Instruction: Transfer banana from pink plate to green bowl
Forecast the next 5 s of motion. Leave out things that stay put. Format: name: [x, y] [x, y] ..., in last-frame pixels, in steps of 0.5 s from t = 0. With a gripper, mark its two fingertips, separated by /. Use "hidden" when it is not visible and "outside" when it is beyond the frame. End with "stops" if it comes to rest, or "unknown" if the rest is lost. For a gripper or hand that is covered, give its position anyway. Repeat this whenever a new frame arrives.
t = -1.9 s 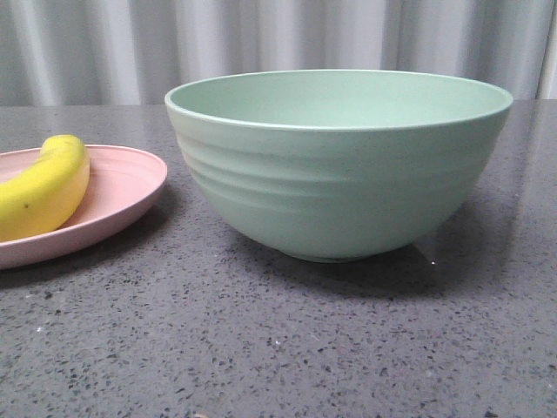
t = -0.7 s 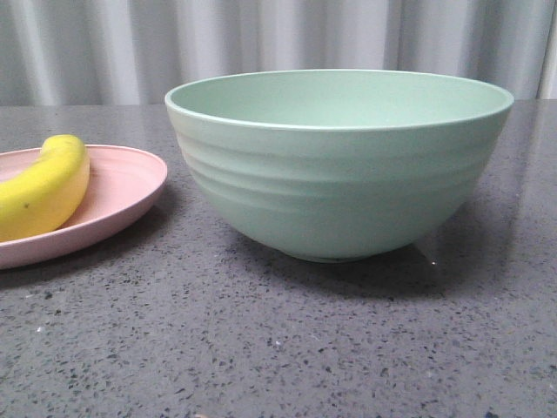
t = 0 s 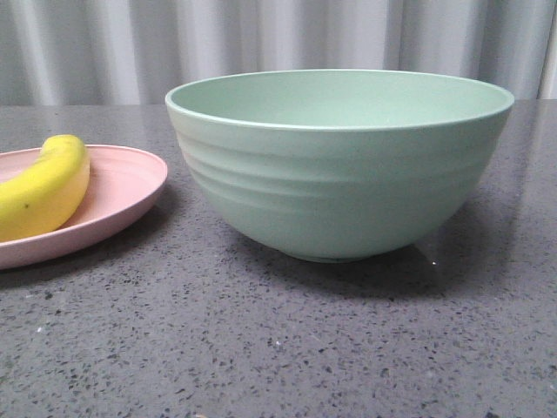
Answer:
yellow banana: [37, 193] [37, 193] [37, 193] [37, 193] [37, 193] [37, 193] [37, 193] [38, 191] [39, 188] [28, 186] [63, 39]
left black gripper: outside outside outside outside outside outside outside [26, 185]/[2, 172] [38, 215]/[10, 194] [36, 218]/[7, 197] [109, 50]/[77, 37]

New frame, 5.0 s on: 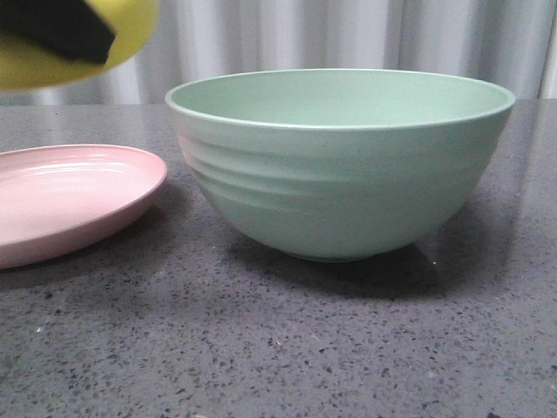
yellow banana: [63, 39] [152, 54] [159, 58] [208, 37] [334, 45] [362, 104] [355, 120] stops
left black gripper: [109, 50]/[77, 37] [239, 57]/[202, 45] [248, 62]/[211, 49] outside outside outside outside outside outside outside outside
right black gripper: outside [386, 10]/[385, 0] [328, 27]/[318, 2] outside outside [407, 24]/[360, 6] [413, 17]/[409, 0] outside outside outside outside

